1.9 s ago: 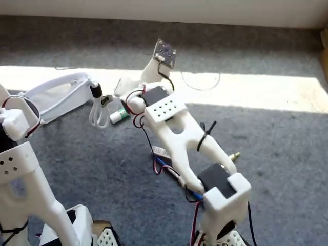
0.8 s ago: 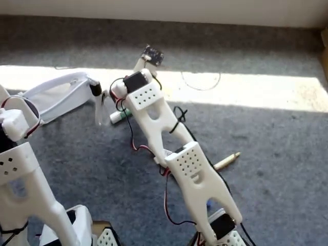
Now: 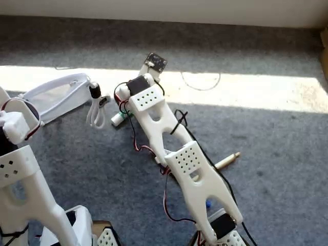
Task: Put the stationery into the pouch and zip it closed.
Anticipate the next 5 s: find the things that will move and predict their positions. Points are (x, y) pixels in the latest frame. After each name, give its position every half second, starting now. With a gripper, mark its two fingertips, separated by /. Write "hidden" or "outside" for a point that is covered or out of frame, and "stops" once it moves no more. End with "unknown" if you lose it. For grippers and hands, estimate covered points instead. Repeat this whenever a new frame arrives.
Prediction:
white mesh zipper pouch: (55, 98) (55, 98) (55, 98) (68, 96) (94, 97) stops
green and white glue stick: (125, 114) (128, 116) (131, 119) (137, 112) (150, 102) (155, 87) (161, 64) (167, 42) (161, 54) (131, 55) (112, 58)
left gripper: (35, 112)/(31, 108) (35, 112)/(31, 108) (35, 112)/(31, 108) (45, 109)/(42, 105) (69, 105)/(66, 100) stops
right gripper: (128, 107)/(140, 118) (129, 109)/(140, 117) (131, 111)/(140, 117) (135, 104)/(145, 108) (147, 93)/(157, 96) (151, 79)/(162, 81) (155, 61)/(168, 64) (158, 44)/(175, 46) (151, 57)/(169, 57) (121, 59)/(140, 59) (101, 65)/(121, 60)

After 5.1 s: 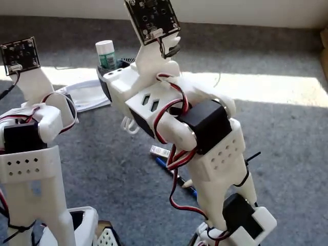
green and white glue stick: (109, 58) (111, 57) (112, 86) (99, 96) (95, 88) (93, 85) (97, 76) (87, 80) (91, 81) (93, 81) (93, 84)
right gripper: (98, 66)/(118, 60) (100, 67)/(120, 58) (102, 95)/(120, 80) (91, 103)/(107, 89) (84, 92)/(100, 78) (82, 86)/(99, 73) (86, 77)/(106, 65) (77, 80)/(92, 69) (82, 81)/(97, 71) (84, 81)/(98, 71) (85, 82)/(101, 69)

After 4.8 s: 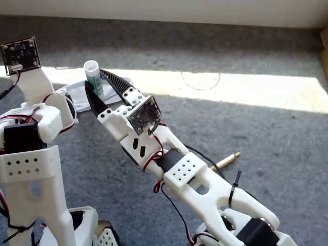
white mesh zipper pouch: (96, 94) (96, 95) (95, 95) (95, 96) (95, 96) (95, 96) (95, 97) (95, 97) (86, 96) (88, 99) (89, 100)
green and white glue stick: (94, 79) (93, 91) (92, 99) (90, 101) (89, 102) (88, 104) (88, 104) (88, 104) (83, 103) (85, 104) (86, 104)
left gripper: (71, 104)/(68, 99) (70, 104)/(67, 100) (70, 104)/(67, 100) (70, 104)/(67, 100) (70, 104)/(67, 100) (70, 104)/(67, 100) (70, 105)/(67, 101) (70, 106)/(67, 101) (61, 107)/(58, 102) (64, 109)/(60, 104) (65, 109)/(61, 105)
right gripper: (85, 80)/(100, 69) (84, 85)/(102, 69) (92, 90)/(112, 73) (114, 97)/(135, 83) (135, 104)/(157, 93) (159, 115)/(181, 108) (186, 130)/(207, 131) (210, 142)/(229, 149) (216, 147)/(233, 156) (219, 153)/(232, 165) (220, 155)/(231, 166)

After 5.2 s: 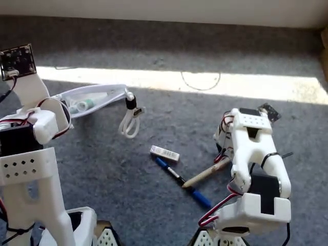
white mesh zipper pouch: (90, 100) (90, 100) (90, 100) (95, 103) (100, 105) (105, 107) (105, 106) (109, 106) (130, 111) (139, 114) (140, 115)
green and white glue stick: (86, 105) (86, 105) (86, 105) (88, 105) (89, 106) (90, 106) (90, 106) (95, 106) (114, 110) (124, 115) (125, 115)
beige pen: (211, 170) (210, 168) (210, 168) (210, 161) (211, 155) (211, 150) (212, 148) (214, 141) (212, 139) (213, 138) (214, 127)
left gripper: (65, 110)/(61, 105) (65, 110)/(61, 105) (65, 110)/(61, 105) (71, 110)/(67, 105) (76, 110)/(73, 106) (81, 111)/(77, 106) (81, 110)/(77, 106) (85, 110)/(82, 105) (103, 110)/(101, 106) (112, 111)/(109, 107) (113, 112)/(110, 108)
right gripper: (221, 155)/(230, 166) (222, 155)/(228, 162) (222, 154)/(227, 161) (223, 147)/(228, 154) (224, 140)/(230, 146) (225, 134)/(231, 140) (225, 132)/(231, 139) (227, 124)/(233, 131) (226, 122)/(232, 129) (226, 121)/(232, 128) (224, 105)/(232, 110)

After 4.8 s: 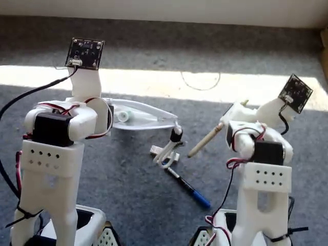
white mesh zipper pouch: (140, 115) (140, 115) (140, 114) (140, 113) (138, 111) (134, 109) (134, 109) stops
beige pen: (218, 129) (209, 124) (199, 118) (190, 113) (184, 108) (187, 99) (181, 92) (160, 87) (148, 76) (135, 84) (125, 97)
right gripper: (229, 109)/(237, 116) (217, 99)/(226, 103) (204, 93)/(214, 96) (191, 88)/(202, 89) (184, 83)/(196, 83) (189, 73)/(202, 74) (183, 66)/(198, 67) (161, 64)/(178, 63) (147, 55)/(163, 53) (128, 68)/(141, 63) (111, 88)/(121, 79)

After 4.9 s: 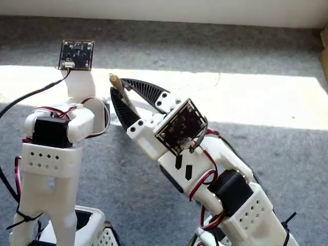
white mesh zipper pouch: (135, 112) (135, 112) (135, 112) (135, 112) (135, 112) (135, 112) (135, 112) (135, 112) (135, 112) (135, 112) (126, 113)
green and white glue stick: hidden hidden hidden hidden (122, 115) (122, 115) (122, 115) (122, 115) (122, 115) (122, 115) (113, 115)
beige pen: (125, 97) (126, 99) (126, 102) (127, 105) (131, 113) (133, 117) (133, 117) (133, 117) (133, 117) (133, 117) (124, 117)
left gripper: (109, 112)/(106, 107) (109, 112)/(106, 107) (109, 112)/(106, 107) (109, 112)/(106, 107) (109, 112)/(106, 107) (109, 112)/(106, 107) (109, 112)/(106, 107) (109, 112)/(106, 107) (109, 112)/(106, 107) (109, 112)/(106, 107) (99, 114)/(96, 109)
right gripper: (111, 87)/(121, 79) (111, 90)/(121, 82) (111, 93)/(121, 85) (111, 95)/(120, 88) (120, 95)/(133, 81) (123, 95)/(138, 79) (125, 100)/(140, 83) (127, 103)/(147, 83) (128, 103)/(156, 77) (129, 104)/(165, 72) (135, 98)/(175, 66)

